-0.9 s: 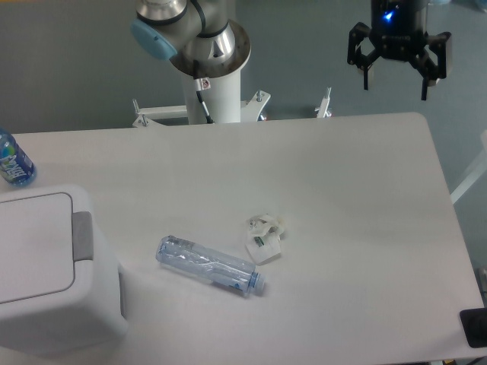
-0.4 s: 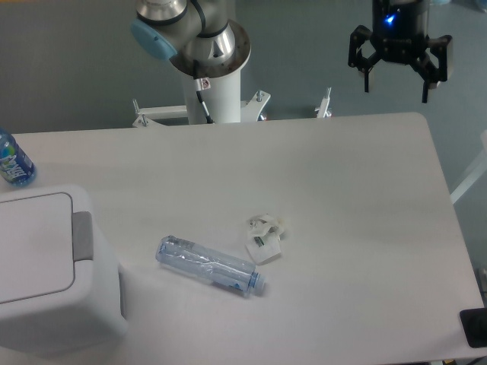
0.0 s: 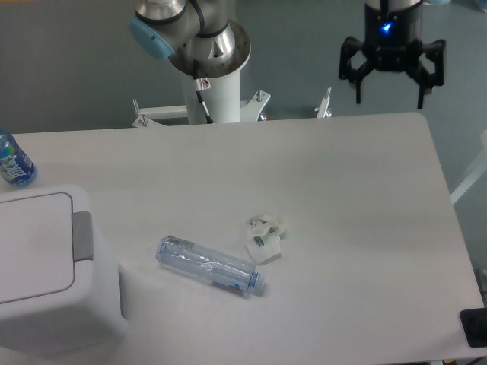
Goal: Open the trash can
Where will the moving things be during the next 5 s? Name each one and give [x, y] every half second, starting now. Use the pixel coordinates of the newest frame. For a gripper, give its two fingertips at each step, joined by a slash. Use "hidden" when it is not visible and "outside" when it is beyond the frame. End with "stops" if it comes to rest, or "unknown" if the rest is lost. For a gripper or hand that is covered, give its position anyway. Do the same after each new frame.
gripper: [424, 104]/[368, 101] [379, 134]/[322, 137] [297, 180]/[239, 188] [222, 218]/[161, 225] [178, 232]/[118, 234] [162, 242]/[101, 243] [163, 244]/[103, 246] [161, 247]/[101, 249] stops

